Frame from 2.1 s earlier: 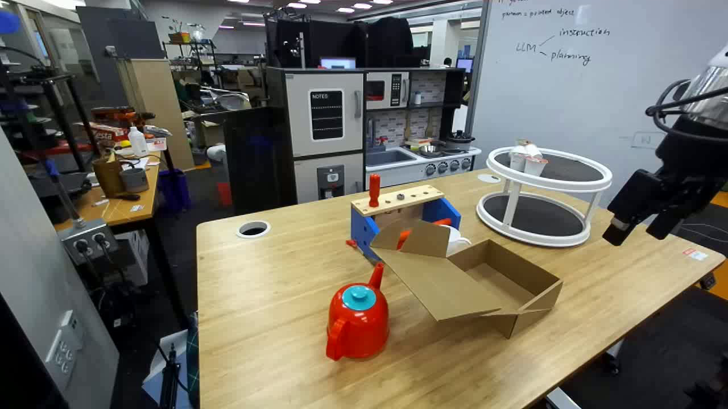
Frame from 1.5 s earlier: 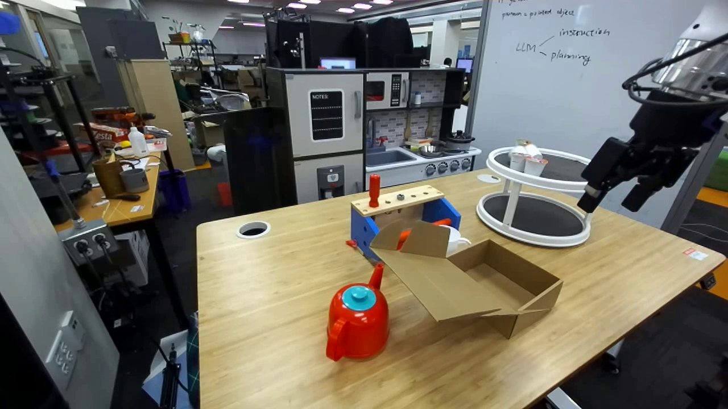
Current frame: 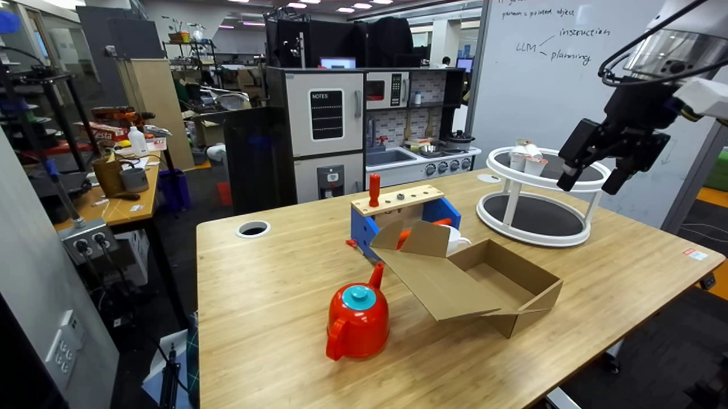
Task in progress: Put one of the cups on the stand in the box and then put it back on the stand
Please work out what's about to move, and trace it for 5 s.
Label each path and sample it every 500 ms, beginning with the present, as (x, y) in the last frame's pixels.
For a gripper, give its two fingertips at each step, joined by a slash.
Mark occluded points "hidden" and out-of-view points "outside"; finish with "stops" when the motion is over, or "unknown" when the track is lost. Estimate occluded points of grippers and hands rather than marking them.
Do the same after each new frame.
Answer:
gripper: (605, 190)/(565, 188) (592, 149)/(549, 147) (582, 142)/(539, 141) (582, 147)/(539, 146) (582, 147)/(540, 146) (591, 148)/(548, 149) (575, 148)/(533, 152) (592, 142)/(549, 146) (572, 137)/(532, 137) (569, 147)/(530, 147) (567, 154)/(528, 154)

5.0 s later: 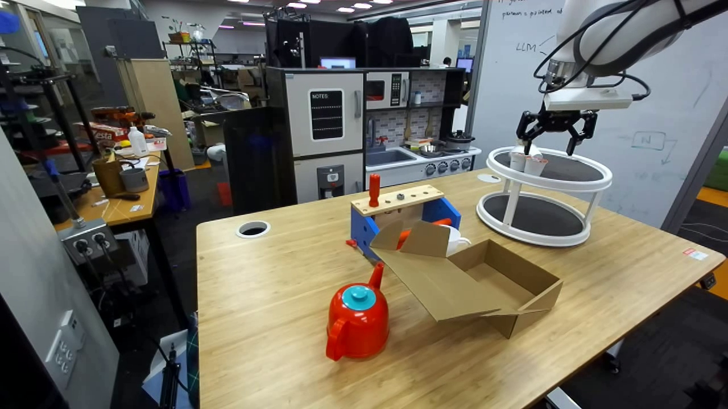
small white cup: (535, 167) (535, 167) (535, 167) (536, 166) (539, 164) (540, 164) (541, 157) (545, 146) (549, 138) (542, 146) (541, 170)
gripper: (567, 154)/(528, 154) (563, 155)/(525, 155) (562, 161)/(524, 161) (565, 161)/(528, 162) (555, 165)/(535, 165) (553, 166)/(538, 166) (554, 162)/(538, 162) (559, 141)/(543, 142) (566, 136)/(549, 138) (556, 148)/(541, 149) (556, 162)/(542, 165)

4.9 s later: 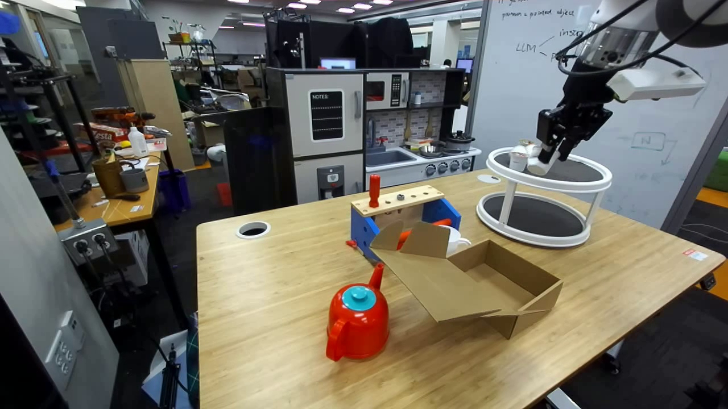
small white cup: (543, 162) (536, 191) (541, 215) (533, 224) (529, 242) (529, 252) (522, 263) (518, 260) (528, 273) (526, 280) (520, 293)
gripper: (558, 157)/(544, 159) (553, 188)/(540, 191) (557, 209)/(545, 213) (547, 216)/(535, 223) (543, 235)/(531, 243) (545, 246)/(532, 254) (532, 260)/(519, 269) (535, 254)/(520, 261) (543, 267)/(528, 275) (542, 274)/(527, 283) (546, 270)/(521, 284)

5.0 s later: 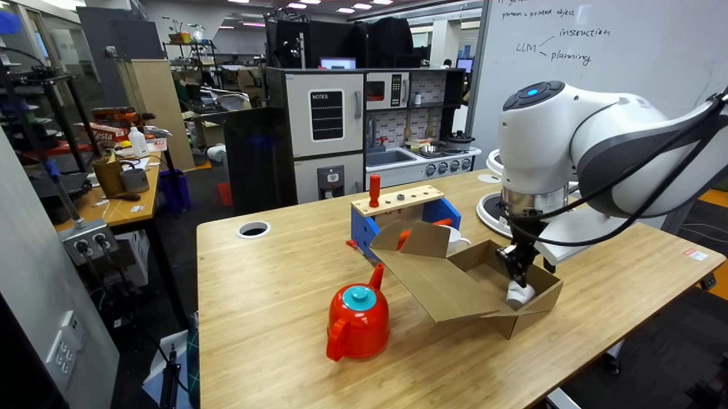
gripper: (546, 270)/(521, 284) (546, 270)/(521, 284) (546, 270)/(521, 284) (551, 263)/(513, 283) (548, 253)/(510, 273) (548, 241)/(509, 259) (550, 242)/(510, 260) (547, 249)/(508, 266) (537, 266)/(501, 284) (525, 264)/(490, 283) (527, 263)/(492, 284)

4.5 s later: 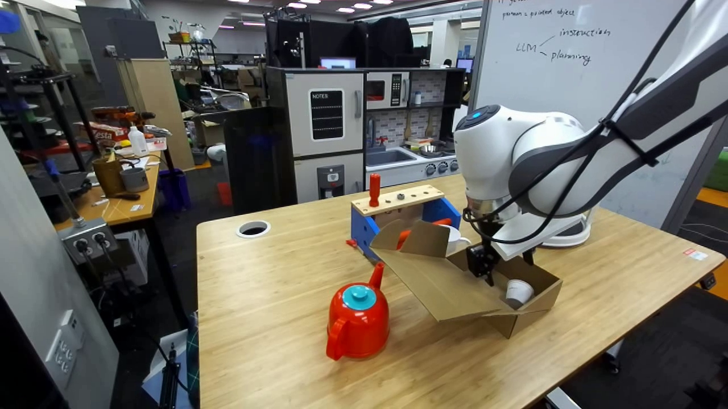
gripper: (525, 264)/(490, 284) (526, 263)/(491, 283) (534, 271)/(499, 294) (536, 273)/(502, 297) (542, 273)/(508, 298) (545, 277)/(513, 302) (544, 276)/(513, 302) (528, 276)/(500, 299) stops

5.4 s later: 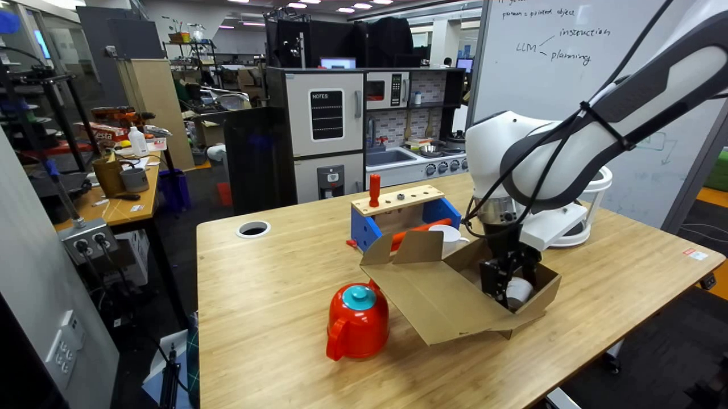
small white cup: (518, 292) (517, 295) (519, 293) (517, 278) (515, 262) (519, 240) (544, 196) (559, 188) (573, 179) (584, 174) (591, 176)
gripper: (528, 286)/(504, 308) (524, 296)/(511, 308) (525, 295)/(513, 306) (523, 281)/(511, 292) (523, 276)/(512, 287) (521, 241)/(511, 254) (555, 191)/(540, 203) (575, 151)/(555, 160) (602, 142)/(579, 151) (600, 185)/(578, 193) (608, 183)/(584, 191)

